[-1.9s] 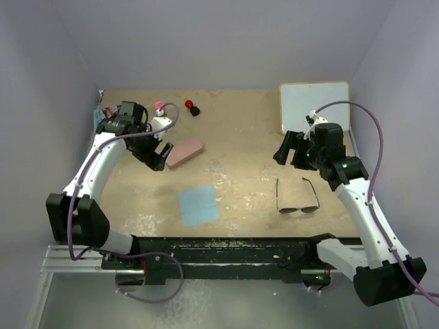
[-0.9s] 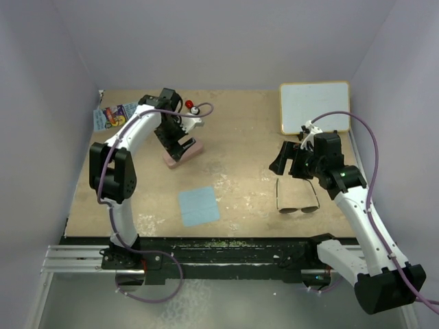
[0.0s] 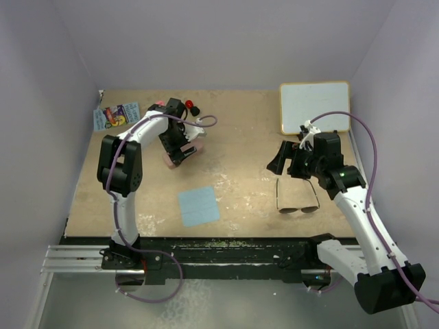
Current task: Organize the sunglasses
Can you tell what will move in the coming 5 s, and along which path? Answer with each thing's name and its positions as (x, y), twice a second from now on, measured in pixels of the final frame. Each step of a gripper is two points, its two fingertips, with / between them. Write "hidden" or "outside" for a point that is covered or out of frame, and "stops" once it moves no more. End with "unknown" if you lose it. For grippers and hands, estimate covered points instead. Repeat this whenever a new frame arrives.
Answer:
pink glasses case: (185, 154) (185, 154) (185, 154) (185, 154) (185, 155) (194, 149) (204, 144) (197, 136) (197, 123) (197, 115) (196, 117)
robot's left gripper: (170, 149)/(178, 166) (170, 146)/(179, 162) (171, 147)/(179, 164) (171, 150)/(179, 166) (173, 155)/(179, 167) (183, 158)/(188, 168) (192, 137)/(197, 149) (185, 129)/(190, 135) (184, 109)/(189, 118) (186, 107)/(189, 115) (183, 111)/(186, 121)
robot's right gripper: (268, 166)/(287, 168) (268, 165)/(286, 168) (268, 165)/(286, 168) (268, 165)/(286, 167) (267, 165)/(284, 168) (264, 165)/(281, 167) (258, 158)/(272, 159) (253, 157)/(264, 155) (216, 159)/(222, 153) (204, 140)/(208, 130) (198, 128)/(202, 118)

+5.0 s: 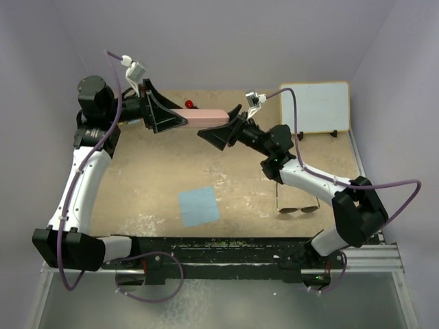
pink glasses case: (196, 118) (194, 113) (195, 116) (196, 118) (190, 114) (186, 112) (186, 112) (186, 113) (183, 115) (180, 120) (173, 145)
robot's left gripper: (183, 110)/(187, 119) (184, 119)/(186, 128) (184, 120)/(186, 129) (184, 122)/(186, 130) (182, 122)/(185, 132) (184, 123)/(187, 130) (184, 122)/(187, 129) (186, 122)/(187, 128) (177, 125)/(175, 130) (170, 123)/(167, 129) (159, 113)/(159, 113)
robot's right gripper: (199, 130)/(203, 121) (198, 121)/(199, 109) (198, 122)/(194, 110) (196, 119)/(193, 107) (186, 110)/(183, 101) (174, 107)/(172, 100) (171, 107)/(170, 100) (174, 106)/(171, 100) (176, 111)/(170, 105) (176, 118)/(167, 109) (171, 141)/(162, 134)

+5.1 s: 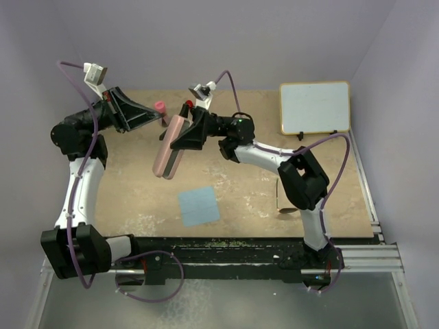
pink glasses case: (172, 147) (176, 145) (181, 135) (182, 130) (180, 129) (177, 128) (174, 127) (173, 127) (179, 131) (192, 128) (191, 123)
robot's left gripper: (159, 112)/(159, 112) (158, 110)/(159, 123) (169, 126)/(174, 139) (171, 128)/(175, 143) (172, 128)/(177, 140) (173, 128)/(178, 137) (173, 125)/(178, 133) (172, 124)/(177, 132) (167, 126)/(167, 126) (167, 126)/(165, 142) (166, 127)/(172, 140)
robot's right gripper: (170, 144)/(161, 137) (174, 141)/(167, 134) (173, 131)/(167, 124) (171, 129)/(166, 123) (170, 127)/(165, 122) (165, 126)/(160, 121) (161, 125)/(157, 120) (162, 124)/(157, 120) (173, 132)/(162, 123) (177, 134)/(172, 129) (181, 115)/(178, 111)

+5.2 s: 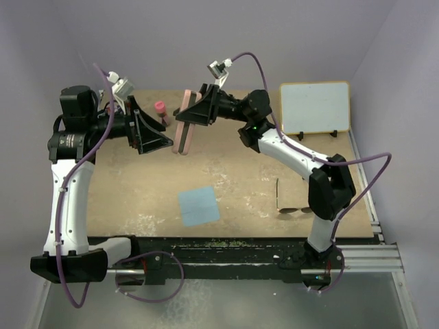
pink glasses case: (187, 122) (177, 124) (171, 125) (169, 126) (169, 126) (170, 125) (170, 125) (167, 116) (167, 117) (173, 123) (178, 139)
robot's left gripper: (166, 127)/(173, 140) (169, 128)/(174, 139) (169, 128)/(176, 138) (170, 131)/(175, 137) (172, 132)/(173, 136) (171, 130)/(172, 134) (169, 129)/(170, 134) (161, 115)/(163, 124) (158, 110)/(162, 119) (165, 117)/(168, 122) (173, 132)/(174, 137)
robot's right gripper: (176, 117)/(173, 114) (166, 119)/(164, 117) (159, 121)/(157, 119) (159, 122)/(155, 119) (163, 125)/(157, 121) (167, 126)/(157, 120) (168, 128)/(157, 122) (172, 138)/(164, 133) (169, 144)/(168, 144) (177, 144)/(176, 144) (193, 146)/(193, 146)

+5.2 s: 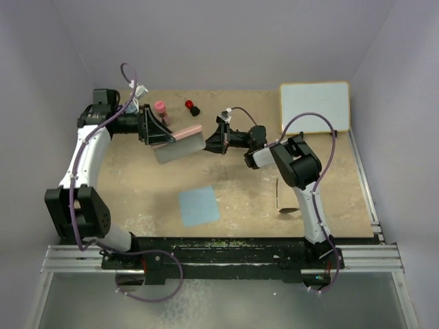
pink glasses case: (179, 144) (174, 161) (182, 157) (187, 155) (189, 151) (188, 148) (189, 146) (195, 146) (204, 148) (210, 149) (209, 149)
robot's left gripper: (174, 133)/(175, 138) (172, 149)/(174, 153) (183, 149)/(184, 151) (184, 145)/(187, 146) (184, 145)/(187, 146) (182, 141)/(187, 143) (183, 143)/(188, 145) (193, 145)/(194, 146) (205, 141)/(206, 143) (203, 140)/(204, 143) (206, 129)/(211, 142)
robot's right gripper: (200, 147)/(200, 147) (203, 125)/(203, 125) (217, 126)/(218, 126) (222, 141)/(223, 141) (223, 150)/(227, 149) (222, 153)/(228, 152) (222, 153)/(226, 153) (222, 154)/(227, 154) (226, 154)/(230, 154) (234, 167)/(239, 166) (239, 182)/(247, 181)

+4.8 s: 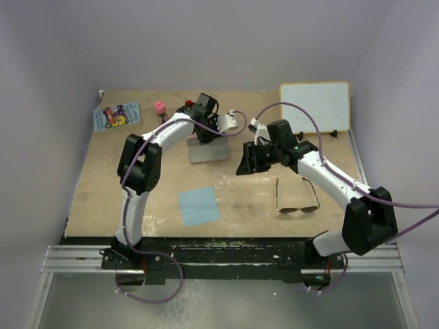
robot's left gripper: (207, 134)/(210, 143) (197, 112)/(207, 131) (134, 140)/(157, 151) (122, 153)/(146, 163) (123, 154)/(147, 164) (126, 155)/(150, 164) (146, 160)/(164, 176) (158, 167)/(171, 184) (172, 181)/(183, 197) (169, 184)/(179, 200) (174, 184)/(185, 199)
robot's right gripper: (237, 173)/(244, 172) (243, 188)/(252, 187) (218, 213)/(227, 209) (213, 222)/(223, 218) (210, 221)/(218, 218) (211, 218)/(211, 218) (212, 218)/(212, 218) (211, 218)/(211, 218) (207, 220)/(207, 220) (205, 221)/(205, 221) (205, 223)/(205, 223)

